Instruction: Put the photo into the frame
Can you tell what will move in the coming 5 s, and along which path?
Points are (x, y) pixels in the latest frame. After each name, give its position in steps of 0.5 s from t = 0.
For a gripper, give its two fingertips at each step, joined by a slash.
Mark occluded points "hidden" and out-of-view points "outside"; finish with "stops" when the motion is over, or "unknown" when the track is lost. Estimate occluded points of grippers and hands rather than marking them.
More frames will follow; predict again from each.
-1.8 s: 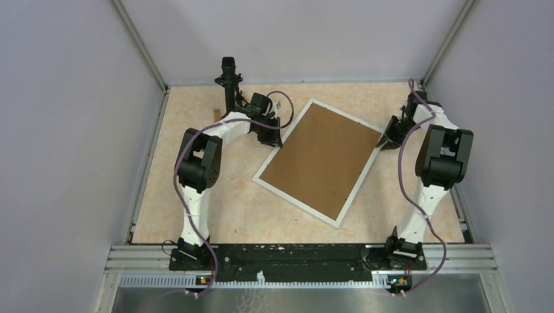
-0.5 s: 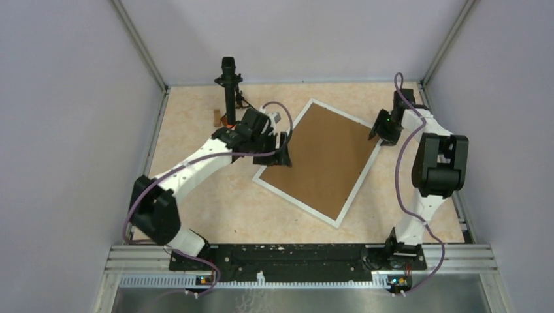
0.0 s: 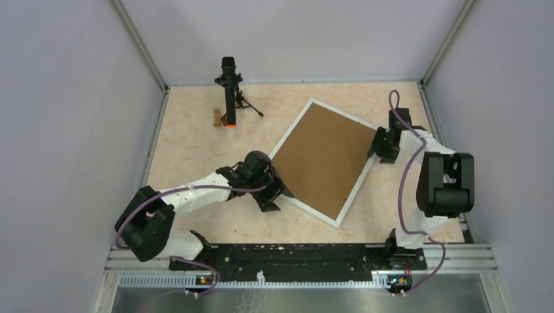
white picture frame with brown backing: (322, 160) (322, 160) (331, 160) (309, 167) (301, 168) stops
robot's left gripper: (281, 208)/(293, 196) (294, 208)/(302, 194) (292, 189)/(292, 189) (239, 172)/(245, 171) (234, 174)/(245, 173) (240, 175)/(246, 173) stops
robot's right gripper: (369, 156)/(380, 161) (369, 151)/(381, 156) (367, 138)/(384, 145) (369, 147)/(384, 155) (367, 168)/(375, 172) (367, 177)/(370, 178) (366, 177)/(370, 178) (362, 173)/(367, 174) (361, 175)/(364, 176) (358, 176)/(362, 177) (339, 160)/(353, 161)

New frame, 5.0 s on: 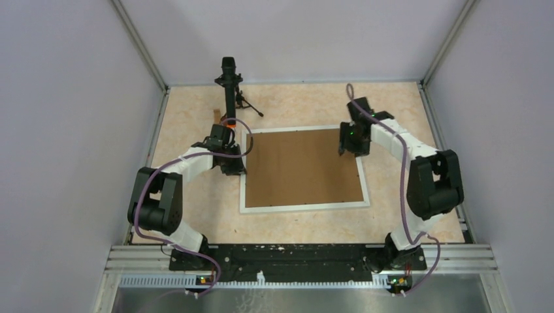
white picture frame with brown backing: (301, 168) (301, 168) (301, 168) (301, 168) (301, 168) (301, 168) (301, 168) (314, 166) (330, 158) (321, 158) (302, 173)
robot's left gripper: (242, 174)/(245, 174) (242, 174)/(245, 174) (242, 174)/(245, 174) (243, 174)/(245, 174) (243, 174)/(246, 174) (242, 174)/(246, 173) (250, 201)/(269, 192) (283, 225)/(299, 208) (302, 193)/(312, 184) (290, 169)/(295, 168) (256, 173)/(260, 172)
robot's right gripper: (341, 154)/(355, 155) (351, 143)/(354, 143) (355, 141)/(358, 141) (353, 139)/(355, 140) (350, 141)/(353, 141) (322, 145)/(337, 145) (351, 142)/(360, 143) (370, 149)/(373, 150) (382, 169)/(388, 175) (386, 136)/(402, 146) (364, 170)/(375, 173)

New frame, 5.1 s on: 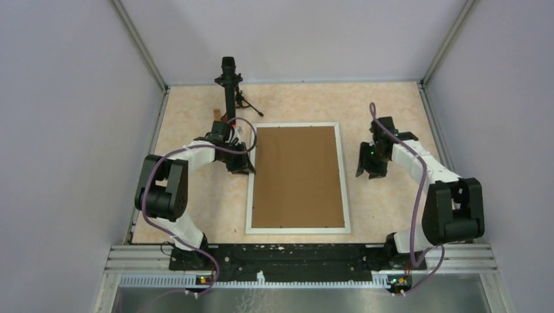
robot's right gripper: (358, 175)/(369, 177) (345, 208)/(352, 208) (348, 222)/(352, 222) (346, 222)/(349, 223) (345, 223)/(349, 223) (344, 222)/(349, 221) (343, 223)/(349, 224) (339, 223)/(350, 224) (330, 175)/(340, 177) (339, 169)/(344, 170) (337, 170)/(342, 171)

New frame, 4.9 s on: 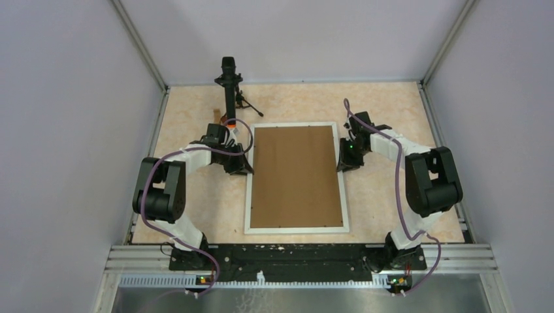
robot's right gripper: (338, 170)/(342, 171) (338, 170)/(342, 171) (339, 169)/(344, 172) (339, 170)/(343, 172) (336, 170)/(341, 172) (336, 171)/(344, 171) (324, 146)/(344, 146) (338, 137)/(345, 141) (336, 142)/(340, 145) (337, 138)/(340, 140) (334, 138)/(338, 140)

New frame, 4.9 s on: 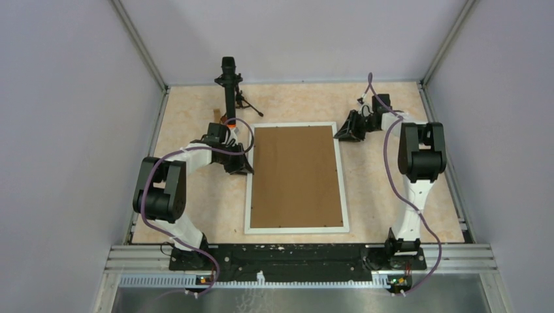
white picture frame with brown backing: (295, 177) (295, 176) (295, 175) (295, 174) (306, 170) (325, 162) (328, 158) (328, 162) (311, 168) (298, 171) (298, 172)
robot's left gripper: (249, 174)/(252, 173) (249, 174)/(252, 173) (248, 175)/(251, 173) (248, 174)/(251, 173) (258, 166)/(261, 166) (280, 136)/(294, 140) (274, 193)/(294, 193) (288, 206)/(306, 199) (256, 184)/(274, 177) (237, 176)/(243, 174) (238, 177)/(241, 177)
robot's right gripper: (334, 138)/(338, 140) (332, 137)/(336, 139) (326, 133)/(332, 133) (320, 135)/(331, 131) (345, 157)/(359, 161) (351, 167)/(370, 175) (349, 95)/(372, 100) (346, 113)/(365, 118) (351, 148)/(370, 156) (346, 164)/(368, 168) (357, 177)/(369, 179)

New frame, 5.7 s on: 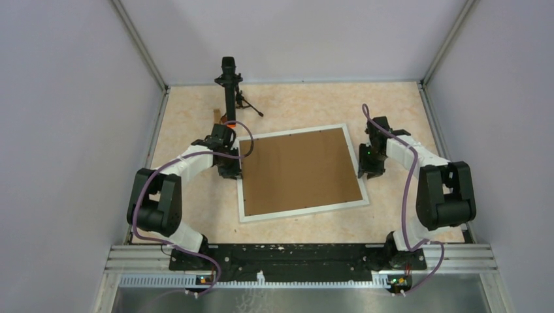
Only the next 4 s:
robot's right gripper: (360, 176)/(367, 177) (358, 176)/(365, 177) (352, 177)/(360, 178) (349, 159)/(359, 161) (350, 147)/(356, 149) (352, 147)/(357, 149) (349, 146)/(354, 148) stops

